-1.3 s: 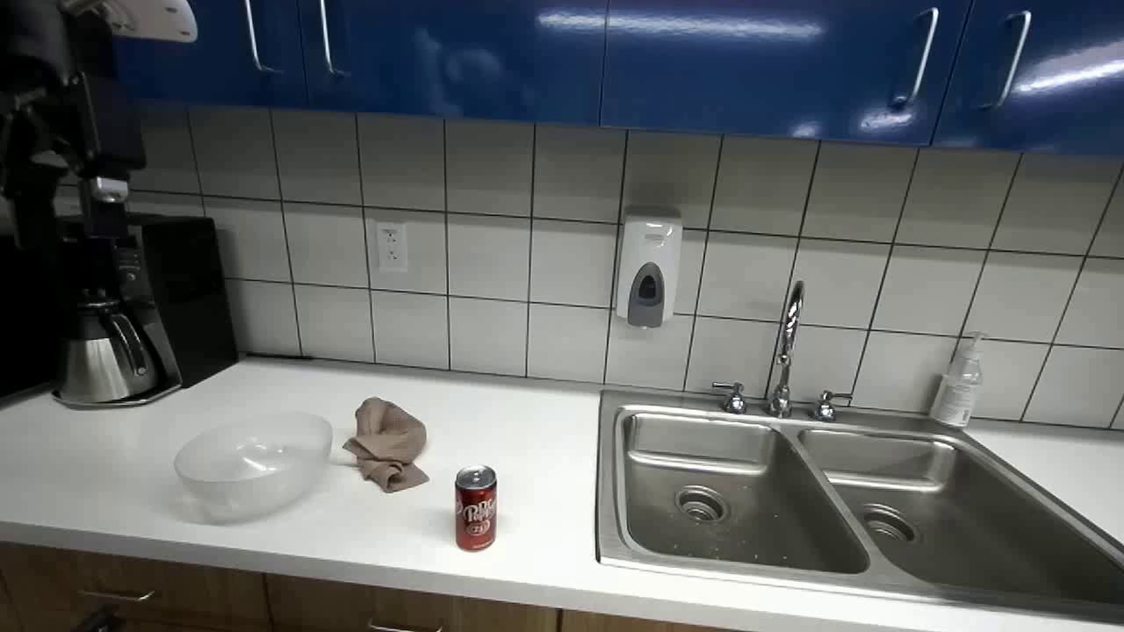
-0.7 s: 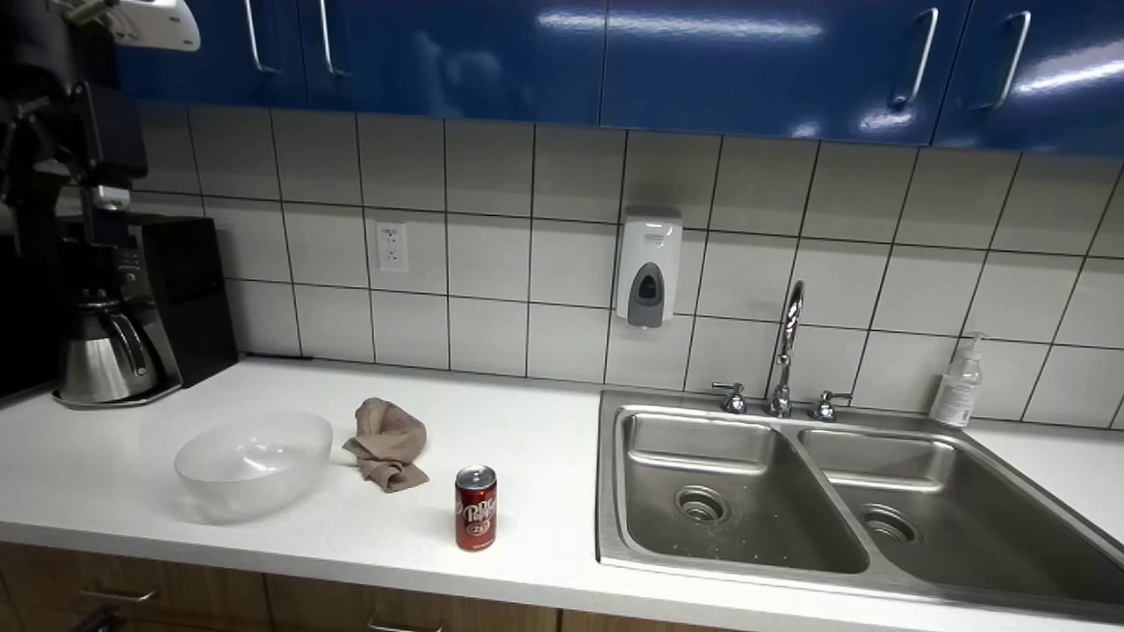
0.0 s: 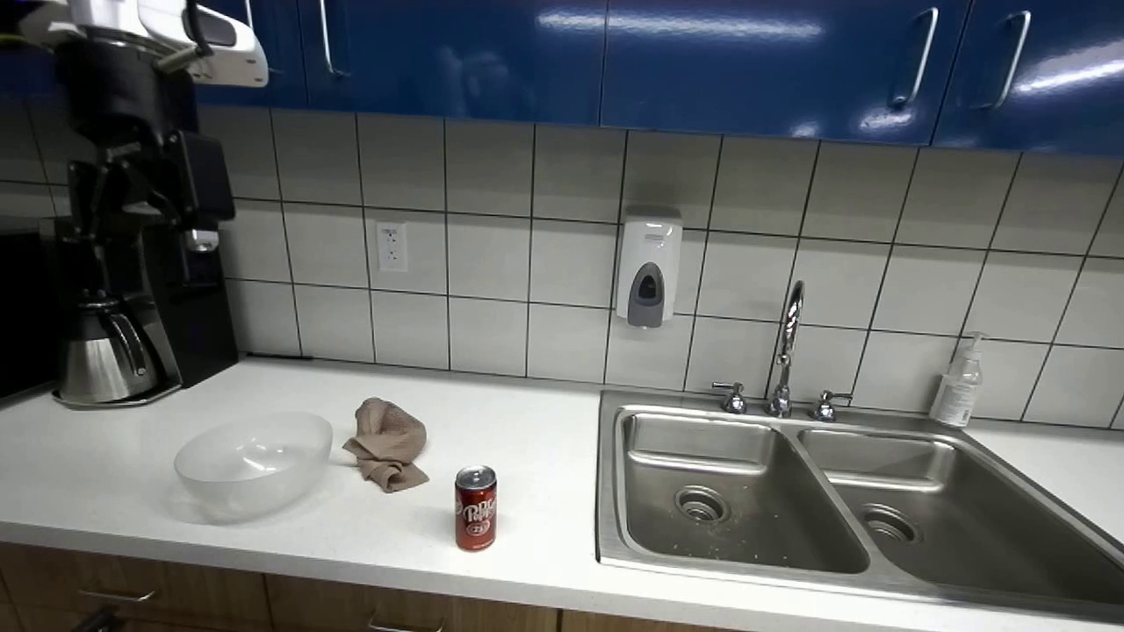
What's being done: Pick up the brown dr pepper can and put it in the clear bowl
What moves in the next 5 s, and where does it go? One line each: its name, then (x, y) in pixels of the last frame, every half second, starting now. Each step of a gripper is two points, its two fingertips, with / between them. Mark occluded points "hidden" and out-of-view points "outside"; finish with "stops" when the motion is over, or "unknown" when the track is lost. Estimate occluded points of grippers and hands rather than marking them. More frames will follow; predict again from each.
gripper: (206, 283)/(131, 291) (349, 317)/(262, 324) (442, 345)/(353, 344) (472, 369)/(395, 365) (491, 395)/(422, 386) (502, 414)/(437, 407) (504, 438)/(442, 431) (506, 459)/(445, 452) (510, 474)/(450, 467) (507, 485)/(449, 478) (507, 494)/(449, 486)

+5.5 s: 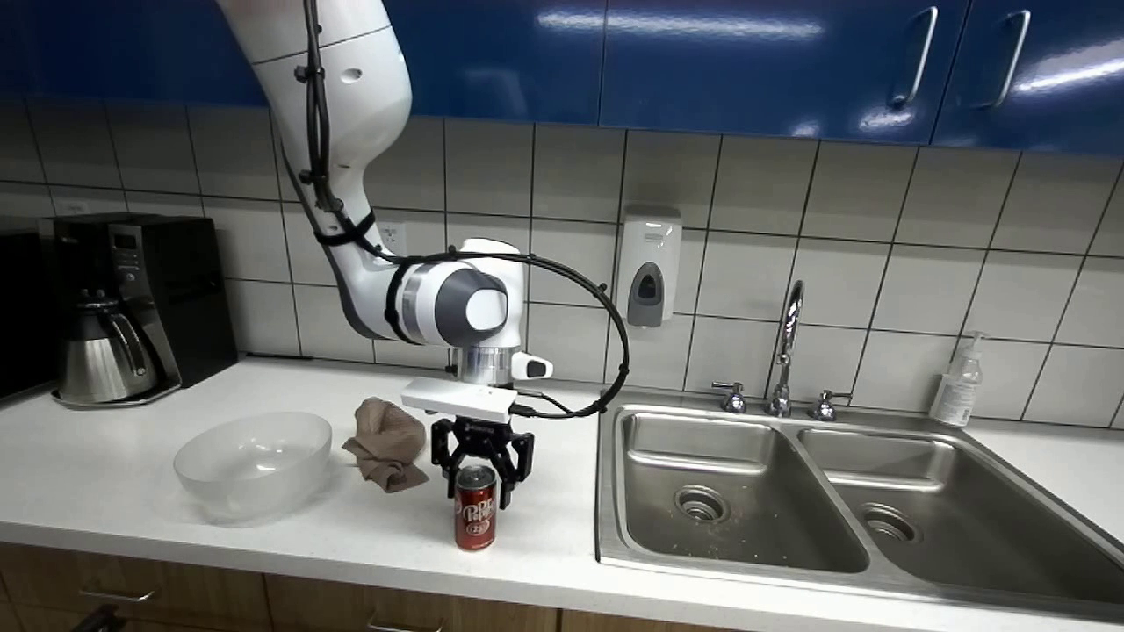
brown Dr Pepper can: (476, 507) (476, 507) (471, 497) (448, 464) (411, 422) (360, 395) (306, 383) (264, 389) (245, 405) (248, 423) (253, 441)
gripper: (504, 506)/(455, 497) (496, 508)/(457, 501) (494, 500)/(455, 492) (470, 466)/(429, 459) (432, 420)/(390, 417) (382, 387)/(339, 387) (327, 377)/(283, 380) (285, 382)/(238, 387) (267, 397)/(220, 403) (269, 417)/(223, 422) (275, 434)/(231, 438)

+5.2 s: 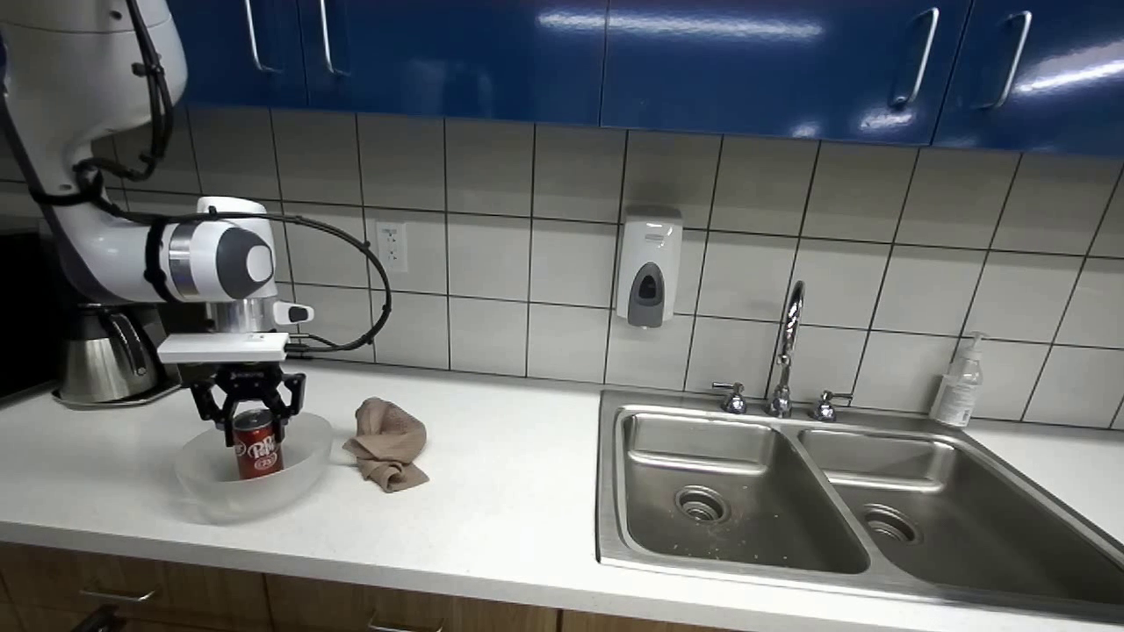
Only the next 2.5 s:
gripper: (278, 440)/(235, 444) (282, 453)/(238, 457) (281, 456)/(238, 460) (293, 450)/(228, 457) (291, 431)/(226, 438) (285, 401)/(218, 407)

